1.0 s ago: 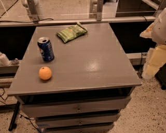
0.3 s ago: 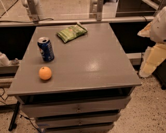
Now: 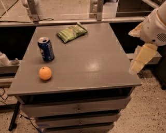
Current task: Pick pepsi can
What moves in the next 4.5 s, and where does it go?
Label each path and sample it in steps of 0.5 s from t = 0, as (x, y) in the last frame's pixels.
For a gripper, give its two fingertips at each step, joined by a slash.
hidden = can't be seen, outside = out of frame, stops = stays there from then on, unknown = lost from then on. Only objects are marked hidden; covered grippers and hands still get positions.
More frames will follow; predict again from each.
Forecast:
blue pepsi can: (46, 50) (46, 50) (46, 50) (46, 50) (46, 50) (46, 50) (45, 49) (45, 48) (49, 47) (52, 38)
robot gripper: (132, 73)/(129, 34) (113, 69)/(112, 34) (101, 66)/(100, 34) (85, 63)/(83, 32) (68, 59)/(66, 30) (54, 56)/(53, 29) (46, 55)/(47, 36) (42, 53)/(44, 41) (45, 51)/(47, 40) (48, 42)/(51, 31)

